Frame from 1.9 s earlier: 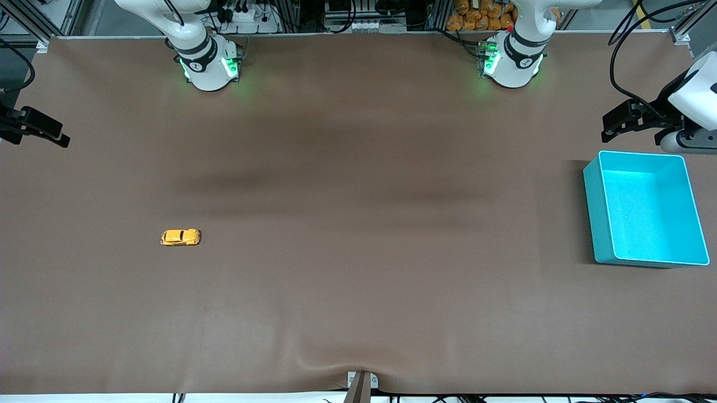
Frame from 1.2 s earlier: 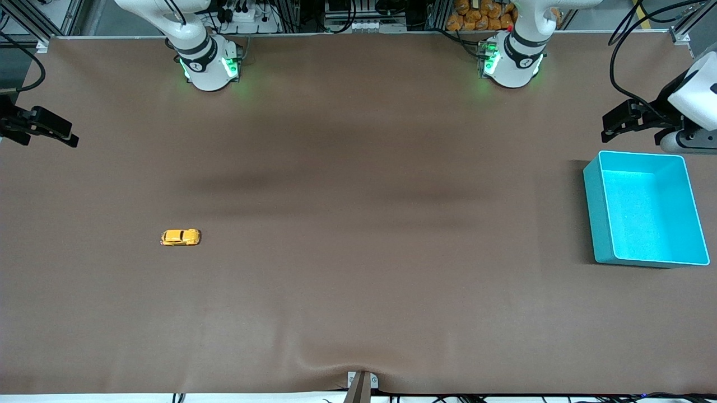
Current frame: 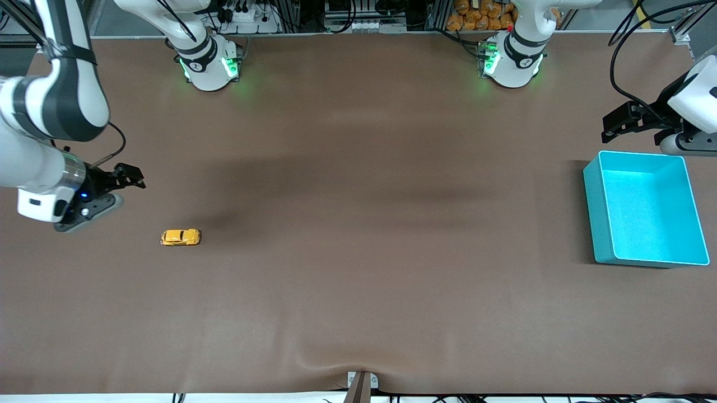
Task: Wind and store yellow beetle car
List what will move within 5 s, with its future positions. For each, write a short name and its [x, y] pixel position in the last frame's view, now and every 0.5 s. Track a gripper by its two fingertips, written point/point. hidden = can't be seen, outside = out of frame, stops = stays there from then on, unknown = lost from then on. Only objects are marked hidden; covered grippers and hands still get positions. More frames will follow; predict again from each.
yellow beetle toy car: [180, 237] [180, 237] [180, 237] [180, 237] [180, 237] [179, 237] [166, 237] [138, 235] [194, 228] [281, 218] [368, 209]
robot's left gripper: [605, 139]/[653, 141] [602, 139]/[649, 141] [595, 140]/[641, 142] [593, 141]/[639, 143] [588, 141]/[633, 143] [585, 142]/[630, 144] [581, 143]/[626, 143] [581, 144]/[626, 144] [584, 148]/[629, 149] stops
robot's right gripper: [109, 204]/[141, 185] [135, 229]/[154, 200] [160, 244]/[166, 214] [164, 248]/[169, 219] [170, 250]/[175, 222] [175, 244]/[177, 230] [161, 243]/[163, 230] [132, 242]/[135, 229] [117, 242]/[119, 229] [114, 247]/[118, 222] [113, 248]/[118, 221]

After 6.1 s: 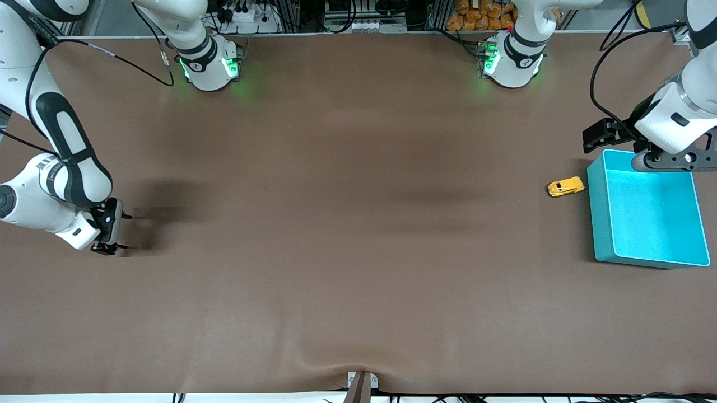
robot's left gripper: [587, 149]/[632, 149] [569, 154]/[608, 141] [552, 172]/[577, 146] [566, 190]/[577, 160] [571, 201]/[574, 171] [571, 206]/[572, 178] [570, 203]/[572, 175] [568, 201]/[569, 173] [568, 201]/[568, 176] [568, 195]/[568, 181] [570, 198]/[570, 184]
robot's right gripper: [123, 246]/[128, 218] [121, 249]/[127, 220] [115, 245]/[123, 215] [111, 239]/[122, 207] [108, 224]/[124, 191] [86, 195]/[115, 165] [76, 172]/[114, 151] [36, 144]/[81, 139] [24, 135]/[69, 137] [27, 131]/[70, 137] [30, 131]/[72, 136]

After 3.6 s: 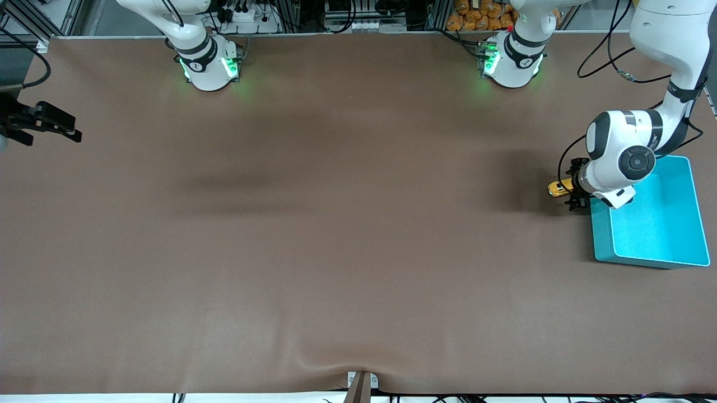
yellow beetle toy car: [566, 187] [566, 188] [567, 189] [568, 192] [574, 196] [609, 185] [645, 183] [643, 196] [637, 206] [633, 213] [632, 214]
robot's left gripper: [568, 201]/[569, 174] [568, 200]/[568, 176] [569, 195]/[568, 181] [571, 199]/[571, 185] [573, 202]/[575, 187] [607, 189]/[619, 178] [656, 180]/[674, 173] [638, 198]/[655, 194] [629, 207]/[645, 205] [631, 211]/[654, 208] [643, 220]/[678, 214]

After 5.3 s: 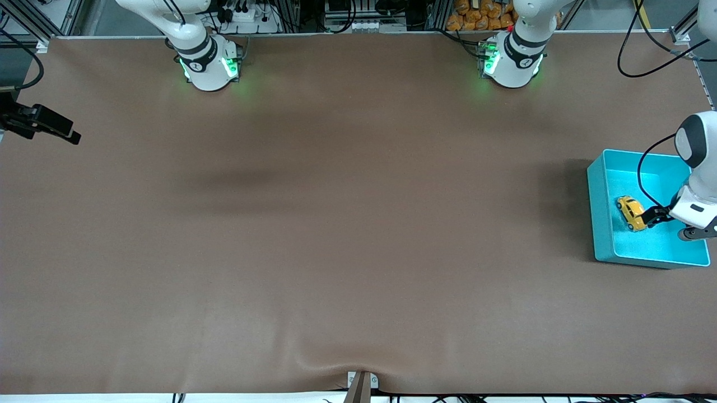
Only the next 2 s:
robot's left gripper: [651, 225]/[689, 219] [631, 205]/[674, 202] [656, 146]/[710, 146] [611, 128]/[666, 133] [587, 130]/[636, 138]
robot's right gripper: [35, 135]/[77, 140] [45, 136]/[87, 139] [52, 136]/[95, 138] stops

